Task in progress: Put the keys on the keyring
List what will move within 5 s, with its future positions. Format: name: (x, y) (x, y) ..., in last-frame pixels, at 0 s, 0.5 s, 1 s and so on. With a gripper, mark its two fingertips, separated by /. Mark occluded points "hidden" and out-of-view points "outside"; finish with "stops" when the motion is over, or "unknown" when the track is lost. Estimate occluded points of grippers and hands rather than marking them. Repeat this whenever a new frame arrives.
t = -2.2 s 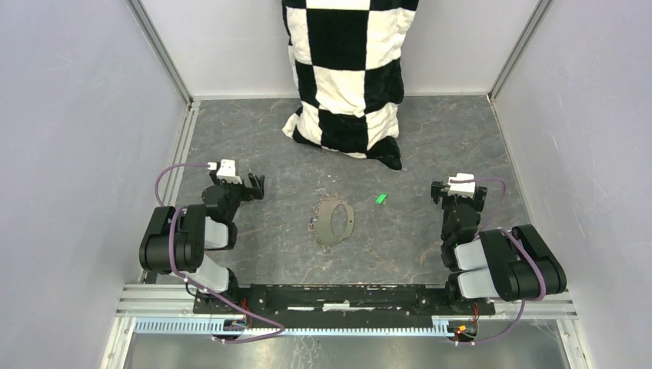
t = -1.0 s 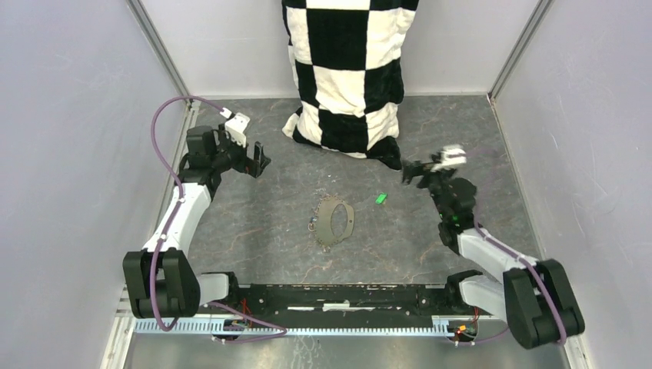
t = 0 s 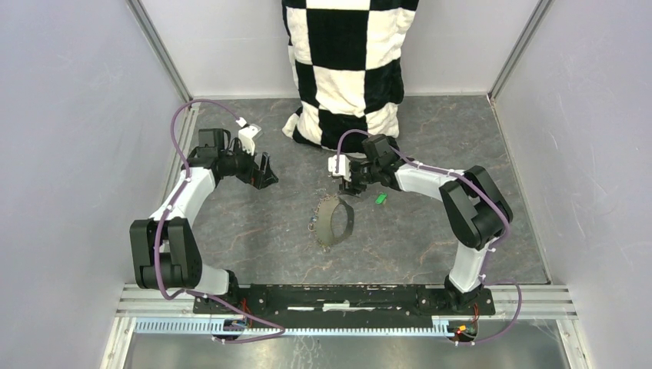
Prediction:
grey metal keyring plate with tags: (333, 221) (333, 221) (333, 221) (333, 221) (331, 220) (318, 216) (304, 216) (291, 230) (291, 227) (292, 226) (297, 226)
robot's left gripper: (259, 168)/(277, 179) (258, 166)/(276, 177) (257, 166)/(275, 177) (255, 166)/(274, 177) (254, 166)/(273, 176) (267, 161)/(282, 181) (286, 180)/(291, 210) (291, 191)/(293, 211) (290, 202)/(291, 213) stops
robot's right gripper: (339, 193)/(339, 177) (339, 196)/(338, 185) (338, 195)/(337, 188) (337, 195)/(336, 188) (336, 194)/(336, 194) (323, 188)/(323, 188) (309, 194)/(309, 194) (294, 207)/(294, 207) (293, 203)/(293, 203) (292, 206)/(292, 206) (290, 207)/(290, 207)

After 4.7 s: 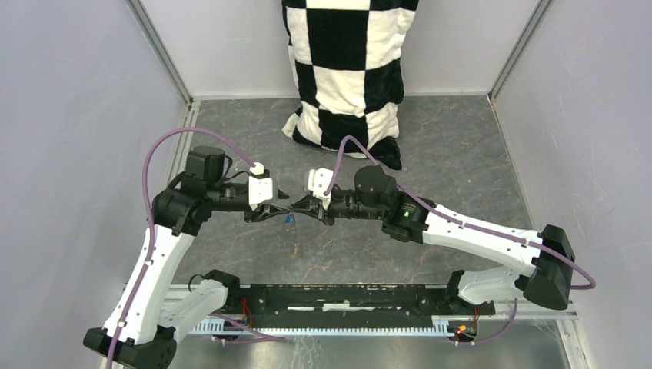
grey metal keyring plate with tags: (292, 225) (301, 227) (294, 228) (296, 239) (304, 235) (300, 244) (306, 239) stops
robot's left gripper: (289, 199)/(289, 211) (290, 206)/(290, 207) (291, 212)/(291, 212) (296, 219)/(296, 219) (298, 221)/(298, 221) (301, 225)/(301, 225) (301, 225)/(301, 225) (304, 223)/(304, 223) stops
robot's right gripper: (291, 207)/(291, 207) (290, 207)/(290, 207) (299, 213)/(302, 192) (321, 224)/(322, 204) (319, 228)/(319, 210) (320, 229)/(319, 212) (317, 230)/(316, 214) (350, 183)/(359, 171) (386, 190)/(398, 187) (380, 198)/(390, 195) (380, 196)/(381, 195)

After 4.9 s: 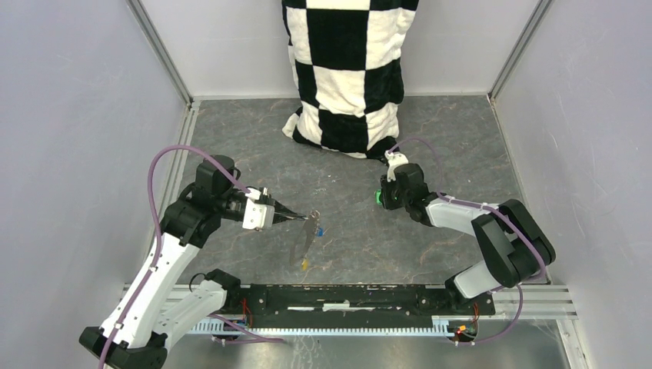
robot's right gripper: (381, 197)/(384, 197) (369, 192)/(369, 192) (366, 197)/(374, 193) (367, 183)/(371, 174) (370, 192)/(372, 184) (372, 195)/(373, 190) (368, 195)/(368, 195) (370, 200)/(372, 195) (365, 209)/(368, 203) (350, 213)/(353, 209) (367, 209)/(372, 202)

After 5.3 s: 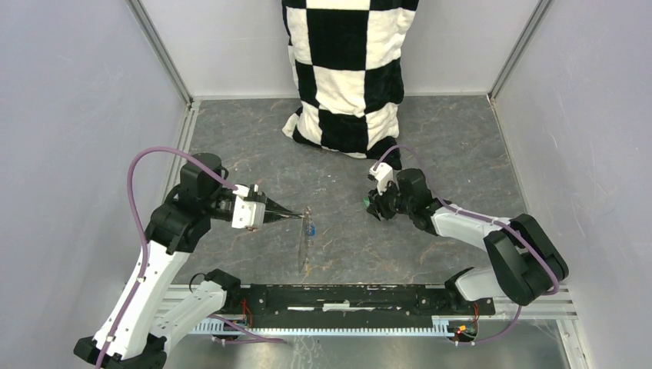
key with green tag: (368, 204) hidden hidden (372, 204) (372, 204) (372, 204) (372, 204) (371, 204) (367, 207) (350, 212) (326, 225)
robot's left gripper: (301, 217)/(301, 217) (301, 217)/(301, 217) (301, 218)/(301, 218) (301, 218)/(301, 218) (300, 221)/(300, 221) (299, 223)/(299, 223) (299, 223)/(299, 223) (299, 223)/(299, 223) (299, 223)/(299, 223) (300, 223)/(300, 223) (299, 230)/(299, 230)
robot's right gripper: (367, 210)/(373, 203) (372, 209)/(373, 207) (367, 202)/(367, 202) (371, 188)/(374, 180) (369, 204)/(372, 197) (372, 195)/(376, 187) (372, 196)/(375, 190) (372, 199)/(374, 195) (369, 199)/(369, 199) (353, 209)/(353, 209) (336, 212)/(336, 212)

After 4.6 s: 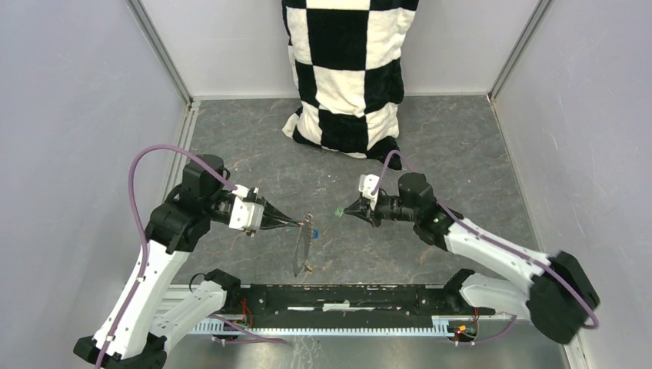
grey metal keyring plate with tags: (304, 245) (303, 247) (302, 250) (301, 253) (297, 252) (293, 251) (289, 260) (292, 255) (288, 262) (293, 253) (291, 258)
key with green tag: (340, 212) (322, 228) (326, 233) (325, 239) (319, 238) (316, 235) (316, 227) (314, 225) (318, 221) (321, 213) (315, 220)
robot's left gripper: (300, 225)/(300, 225) (298, 233)/(298, 233) (297, 238)/(297, 238) (298, 236)/(298, 236) (292, 233)/(292, 233) (290, 229)/(290, 229) (285, 237)/(285, 237) stops
robot's right gripper: (345, 210)/(345, 210) (327, 221)/(327, 221) (319, 235)/(319, 235) (327, 238)/(327, 238) (320, 237)/(320, 237) (320, 231)/(320, 231) (317, 224)/(317, 224) (320, 215)/(320, 215) (322, 214)/(322, 214) (323, 212)/(323, 212) (318, 216)/(318, 216)

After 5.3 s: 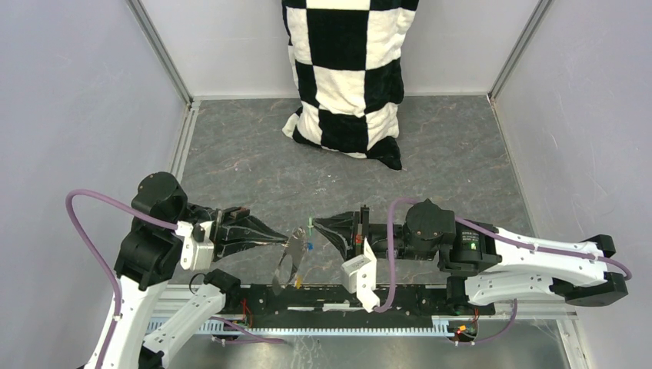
key with green tag: (311, 224) (305, 228) (302, 235) (299, 240) (298, 243) (297, 245) (297, 245) (296, 245) (296, 247) (303, 240) (309, 233)
robot's right gripper: (312, 223)/(312, 223) (308, 229)/(308, 229) (306, 235)/(306, 235) (302, 241)/(302, 241) (301, 244)/(301, 244) (301, 245)/(301, 245) (300, 245)/(300, 245) (300, 246)/(300, 246) (295, 245)/(295, 245) (293, 239)/(293, 239) (313, 230)/(313, 230)

